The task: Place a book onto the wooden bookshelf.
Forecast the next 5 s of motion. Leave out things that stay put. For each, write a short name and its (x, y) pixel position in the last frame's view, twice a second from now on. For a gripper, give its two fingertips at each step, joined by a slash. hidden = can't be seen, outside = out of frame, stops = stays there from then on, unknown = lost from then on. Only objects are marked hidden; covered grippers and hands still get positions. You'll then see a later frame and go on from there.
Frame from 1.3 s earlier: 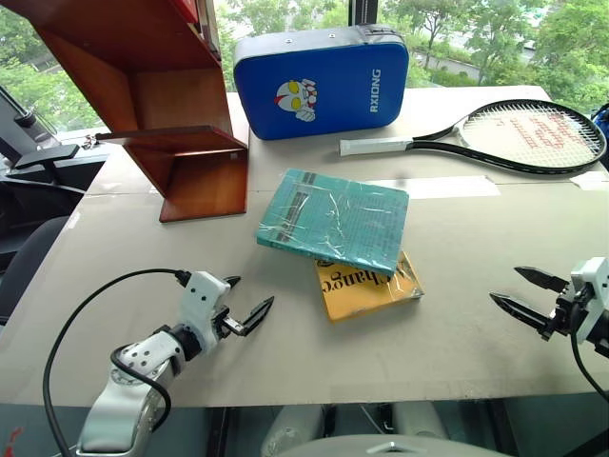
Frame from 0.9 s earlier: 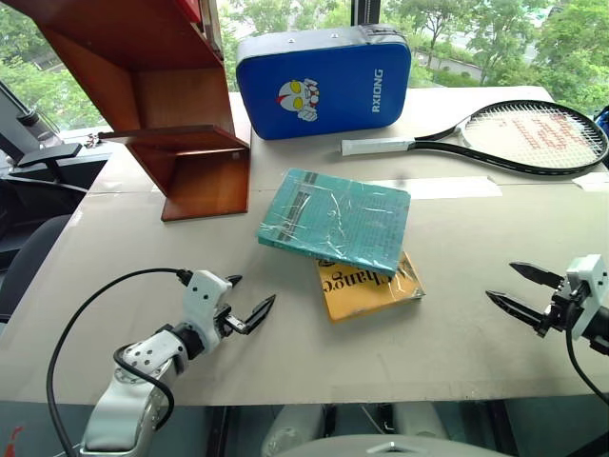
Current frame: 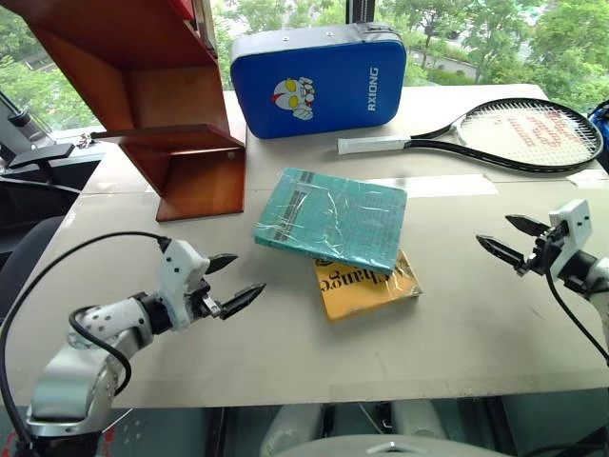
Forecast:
teal plastic-wrapped book: (335, 219) (321, 220) (310, 224) (302, 233) (301, 236) (311, 233) (318, 233) (321, 230) (334, 131) (320, 34) (265, 47)
left gripper: (238, 256)/(266, 283) (228, 227)/(250, 265) (221, 212)/(241, 256) (219, 222)/(240, 266) (210, 254)/(234, 289) (222, 289)/(249, 302) (269, 278)/(285, 276) (305, 264)/(312, 252) (312, 198)/(319, 190) (265, 73)/(279, 78) (216, 66)/(228, 77)
right gripper: (504, 216)/(476, 236) (433, 188)/(420, 198) (389, 193)/(387, 199) (381, 230)/(381, 238) (393, 235)/(391, 250) (439, 208)/(432, 249) (457, 212)/(448, 260) (471, 215)/(460, 268) (486, 156)/(476, 203) (484, 115)/(477, 153) (479, 103)/(465, 138)

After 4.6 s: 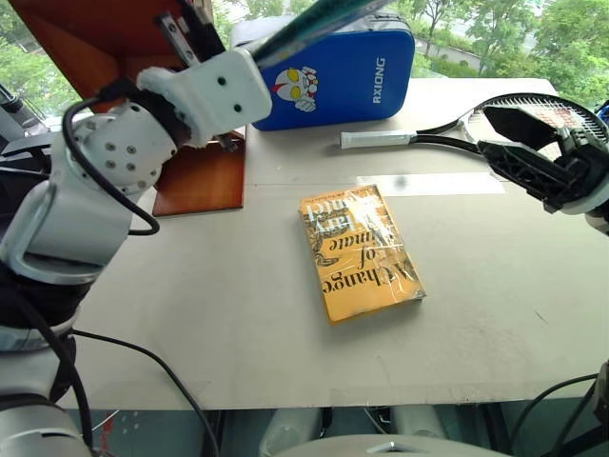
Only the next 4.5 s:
teal plastic-wrapped book: (316, 16) (252, 54) (189, 92) (167, 106) (162, 109) (174, 108) stops
left gripper: (253, 46)/(268, 54) (207, 71)/(218, 83) (161, 96)/(167, 112) (136, 101)/(143, 121) (121, 104)/(150, 132) (194, 126)/(241, 141) (269, 110)/(315, 111) (248, 113)/(286, 114) (240, 183)/(275, 184) (244, 248)/(271, 248)
right gripper: (482, 109)/(477, 144) (478, 102)/(462, 137) (473, 96)/(448, 130) (468, 96)/(445, 130) (472, 98)/(451, 132) (478, 99)/(456, 134) (493, 93)/(466, 129) (492, 95)/(473, 132) (489, 169)/(469, 202) (488, 238)/(464, 265)

